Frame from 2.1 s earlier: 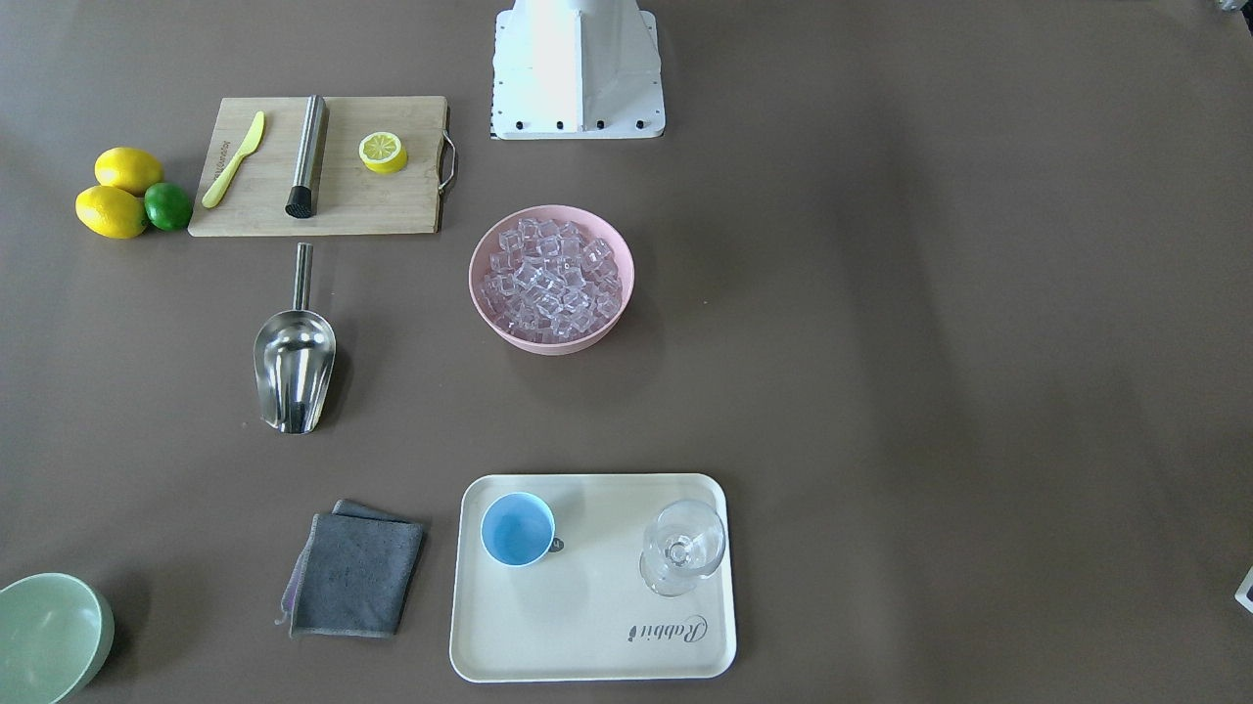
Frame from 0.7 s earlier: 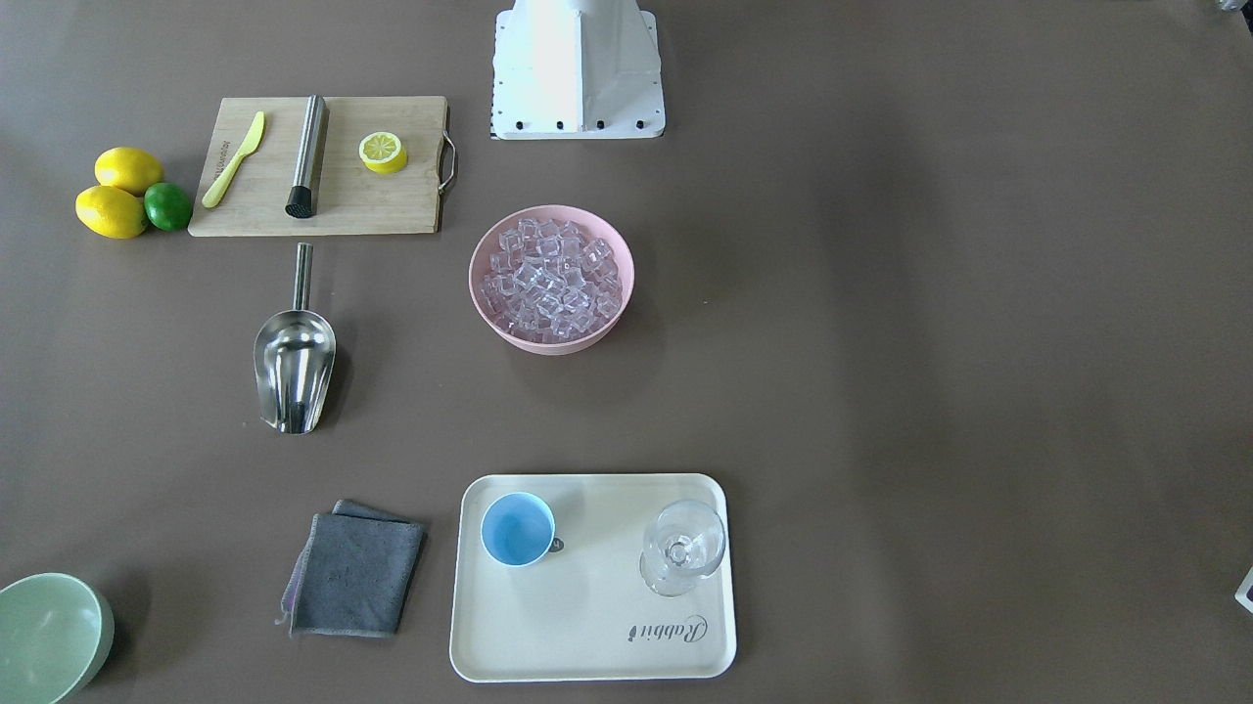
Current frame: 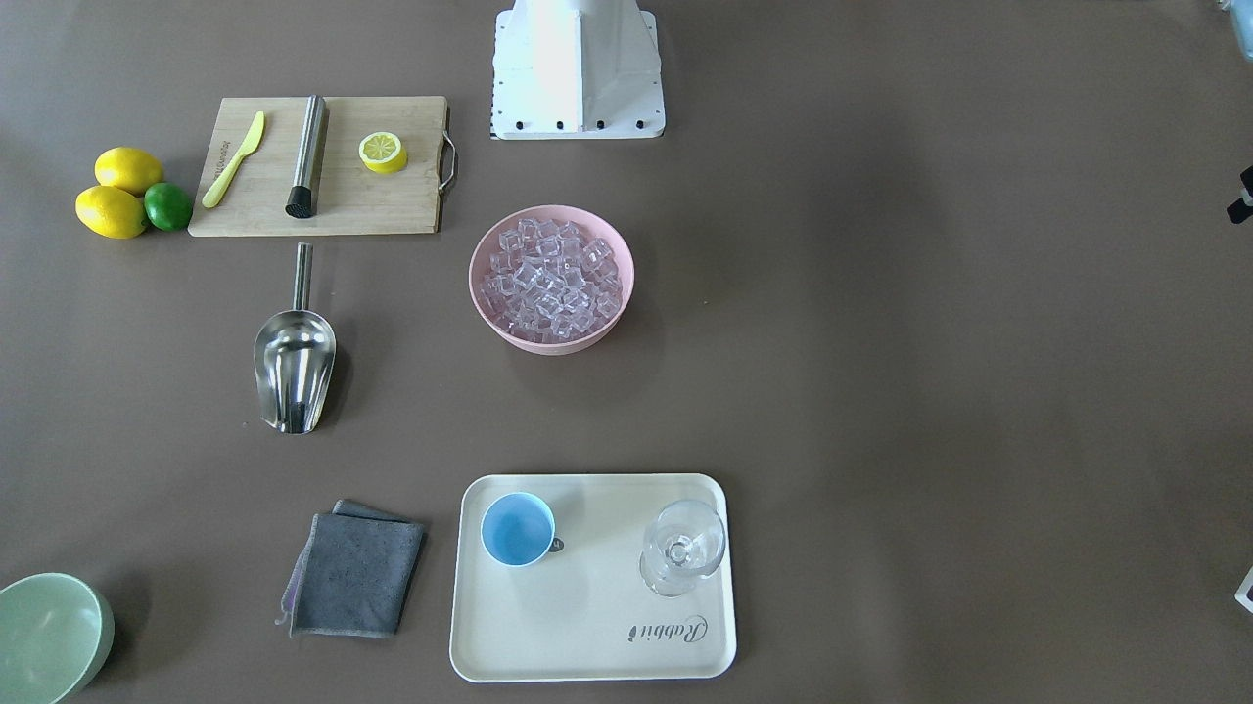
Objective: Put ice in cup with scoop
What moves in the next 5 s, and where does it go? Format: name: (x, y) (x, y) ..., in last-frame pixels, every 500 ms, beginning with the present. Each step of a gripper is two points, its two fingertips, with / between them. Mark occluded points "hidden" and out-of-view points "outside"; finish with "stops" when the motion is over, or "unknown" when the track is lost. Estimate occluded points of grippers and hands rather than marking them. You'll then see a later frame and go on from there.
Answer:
left gripper: outside outside outside (123, 260)/(206, 258) (164, 263)/(243, 262) (213, 268)/(288, 267) (261, 272)/(332, 272) (267, 272)/(338, 272) (273, 269)/(333, 269) (280, 265)/(323, 265) (288, 261)/(314, 261)
right gripper: (1231, 217)/(1251, 239) (1173, 219)/(1243, 243) (1106, 217)/(1185, 252) (1033, 214)/(1105, 264) (948, 209)/(1007, 265) (859, 203)/(905, 265) (771, 198)/(803, 264) (739, 198)/(767, 263) (713, 202)/(738, 265) (688, 208)/(710, 270) (663, 215)/(681, 274)

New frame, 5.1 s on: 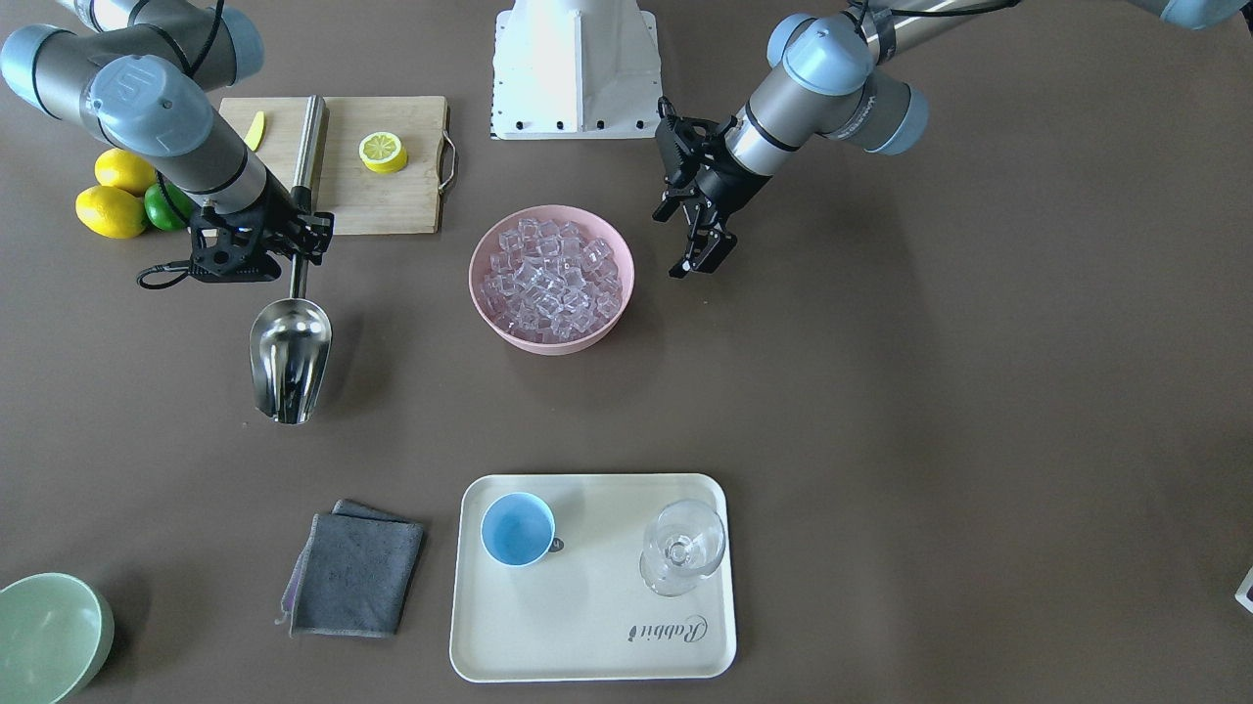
metal scoop: (292, 344) (275, 340) (240, 324) (252, 287) (297, 239) (342, 192) (396, 186) (418, 186) (435, 190) (445, 202) (455, 214)
left gripper: (290, 260)/(311, 260) (275, 254)/(296, 254) (204, 241)/(224, 236) (192, 213)/(210, 204) (229, 178)/(245, 168) (266, 143)/(280, 131) (327, 137)/(341, 125) (361, 139)/(376, 129) (388, 145)/(403, 135) (404, 157)/(420, 147) (420, 169)/(436, 159)
right gripper: (656, 217)/(673, 276) (647, 223)/(663, 280) (640, 232)/(656, 289) (641, 241)/(656, 298) (646, 248)/(660, 307) (650, 254)/(664, 315) (646, 254)/(660, 315) (641, 252)/(654, 313) stops

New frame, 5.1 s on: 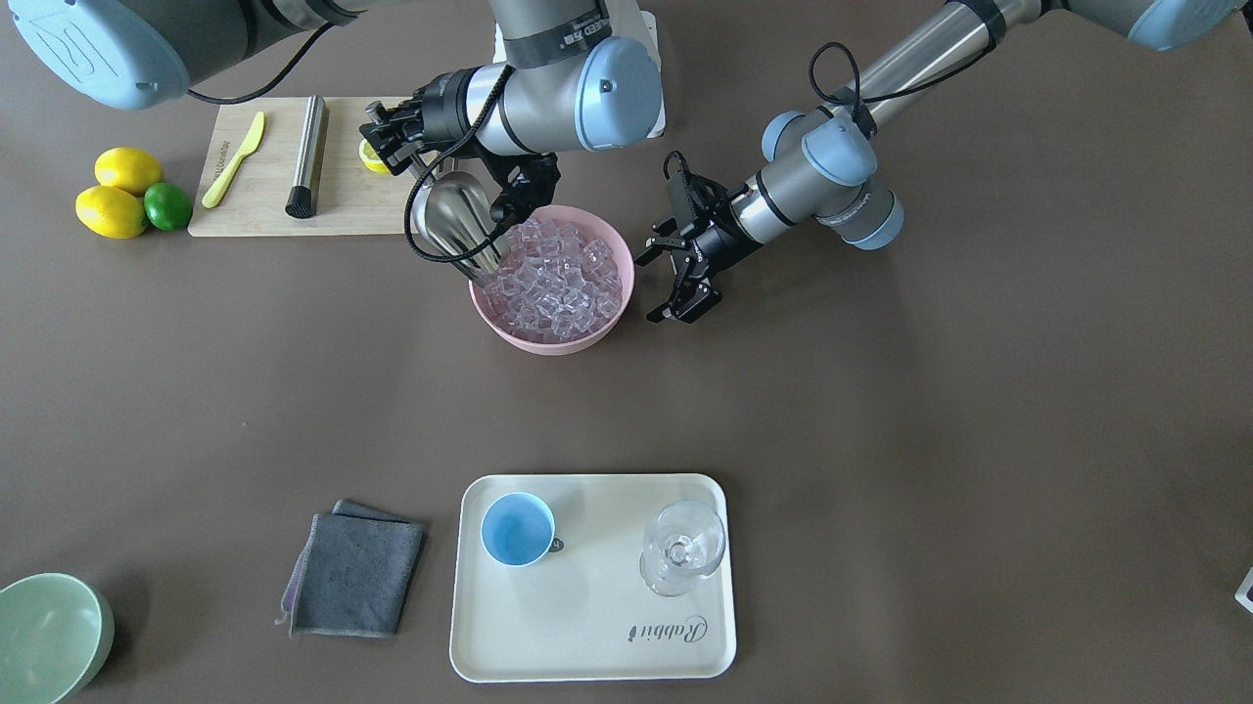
metal scoop: (458, 217) (479, 230) (491, 243) (491, 250) (485, 251) (485, 253) (490, 255) (496, 256) (501, 253) (504, 245) (506, 237)
small cluster of clear ice cubes: (529, 280) (530, 282) (535, 286) (533, 288) (527, 289) (528, 287) (535, 284) (541, 279) (547, 271) (550, 264) (553, 256)
left gripper: (425, 172)/(441, 162) (447, 183)/(463, 173) (455, 198)/(471, 188) (449, 208)/(464, 198) (434, 215)/(448, 204) (426, 222)/(440, 210) (425, 228)/(438, 216) (425, 231)/(436, 219) (425, 230)/(435, 218) (424, 225)/(433, 213) (423, 220)/(431, 207)

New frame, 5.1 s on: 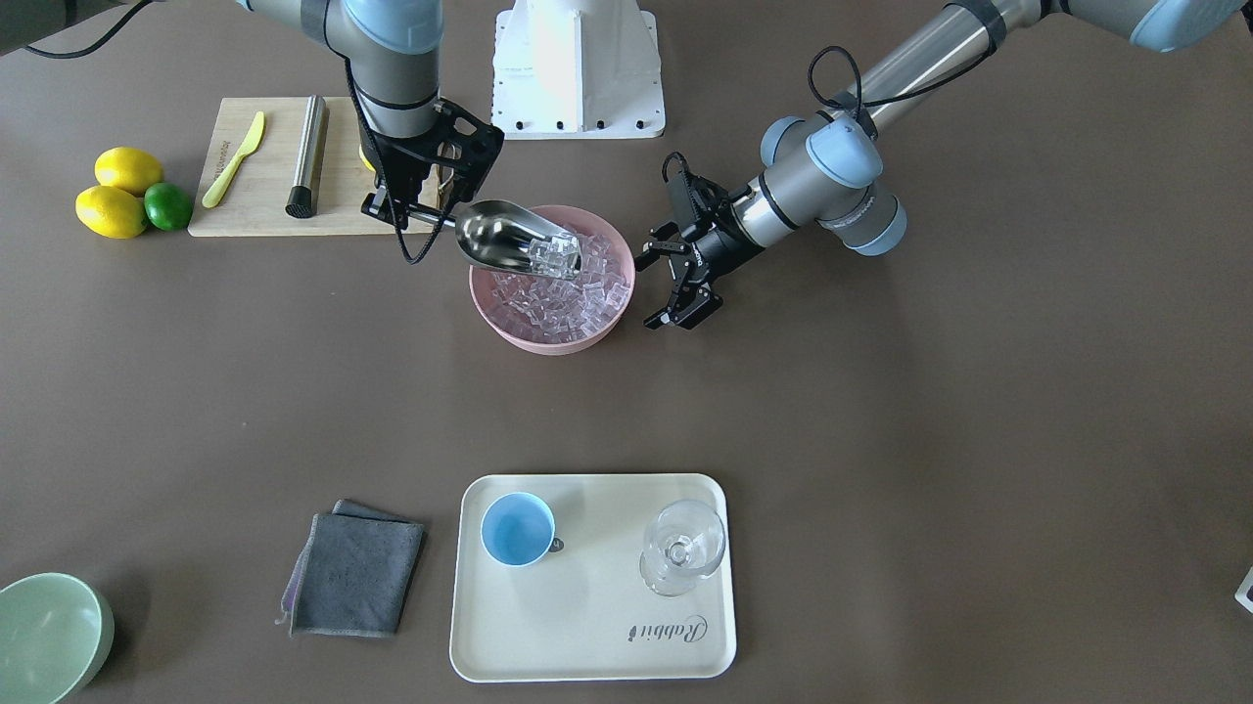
metal scoop: (507, 235) (491, 239) (465, 261) (436, 291) (409, 321) (456, 359) (502, 397) stops
small cluster of clear ice cubes: (554, 254) (539, 262) (506, 285) (463, 316) (425, 347) (468, 374) (510, 401) (509, 415) (504, 428) (507, 437) (512, 446)
left gripper: (423, 219)/(431, 205) (408, 212)/(417, 198) (394, 217)/(407, 206) (381, 229)/(397, 222) (371, 242)/(390, 238) (426, 263)/(447, 259) (480, 284)/(504, 280) (483, 287)/(506, 284) stops
right gripper: (634, 266)/(646, 325) (639, 267)/(655, 328) (667, 262)/(688, 323) (706, 254)/(733, 315) (751, 247)/(783, 307) (890, 261)/(946, 313) (1030, 275)/(1108, 318) (1105, 267)/(1178, 307) (1176, 258)/(1242, 295) outside outside

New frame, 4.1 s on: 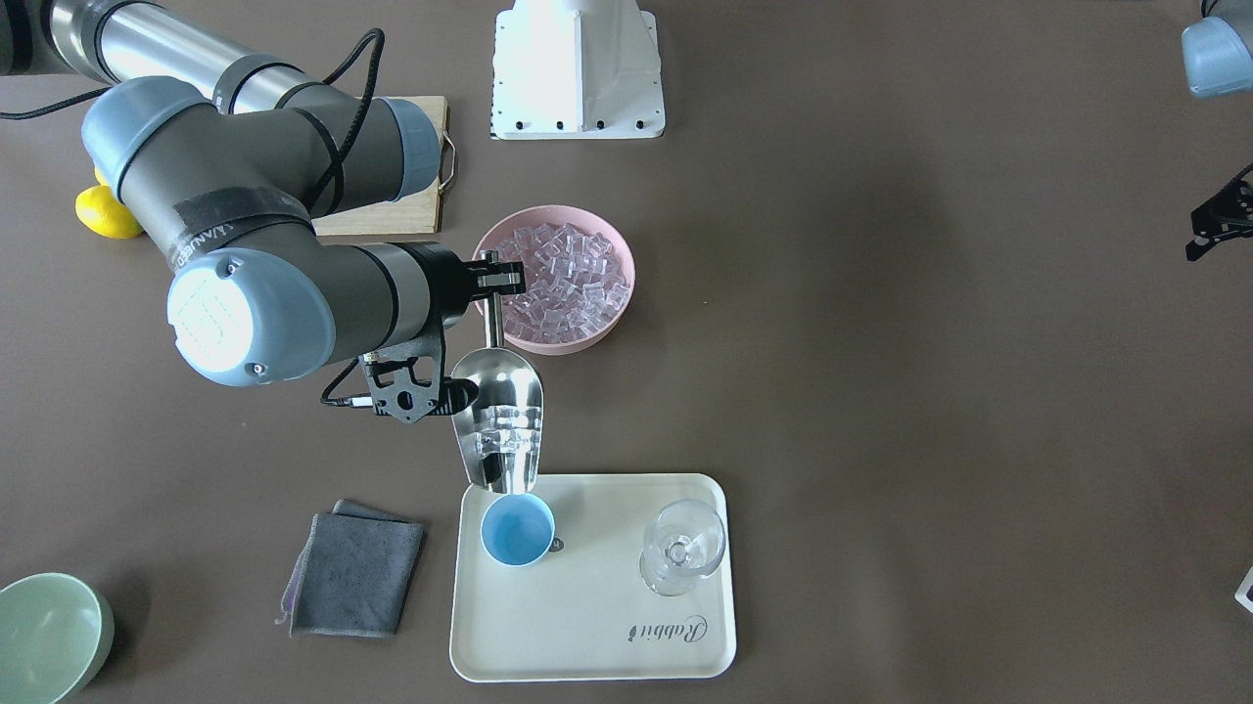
metal scoop: (499, 403) (504, 401) (508, 399) (509, 400) (509, 400) (489, 393) (411, 361) (343, 334) (329, 334) (315, 333) (305, 333)
small cluster of clear ice cubes: (503, 430) (508, 439) (512, 447) (515, 479) (517, 514) (519, 540) stops
left gripper: (482, 289)/(505, 287) (486, 290)/(510, 288) (491, 291)/(514, 289) (492, 293)/(516, 291) (493, 294)/(516, 292) (473, 287)/(497, 285) (396, 254)/(419, 254) (329, 228)/(351, 228) (319, 234)/(341, 234) (309, 240)/(331, 240) (301, 246)/(323, 246)

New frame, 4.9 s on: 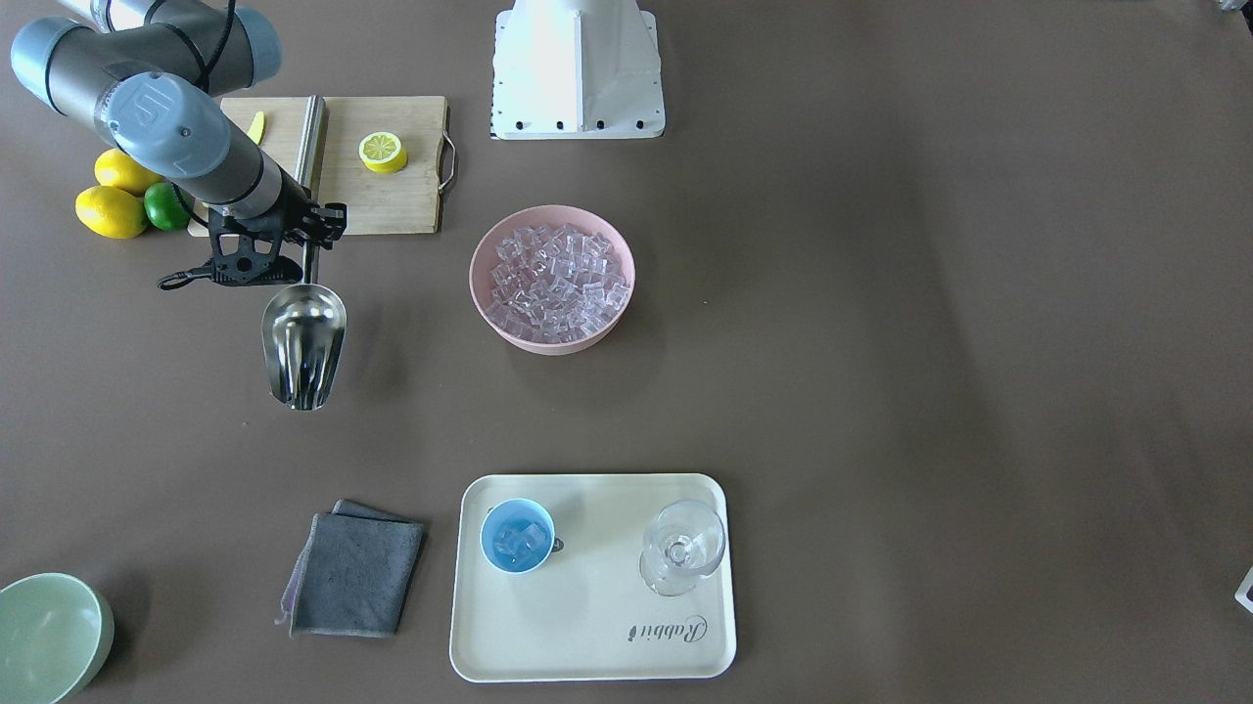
left gripper: (301, 244)/(323, 244) (301, 249)/(322, 249) (300, 254)/(322, 254) (298, 258)/(324, 258) (283, 255)/(349, 253) (196, 256)/(259, 254) (90, 258)/(137, 256) (0, 260)/(33, 258) outside outside outside

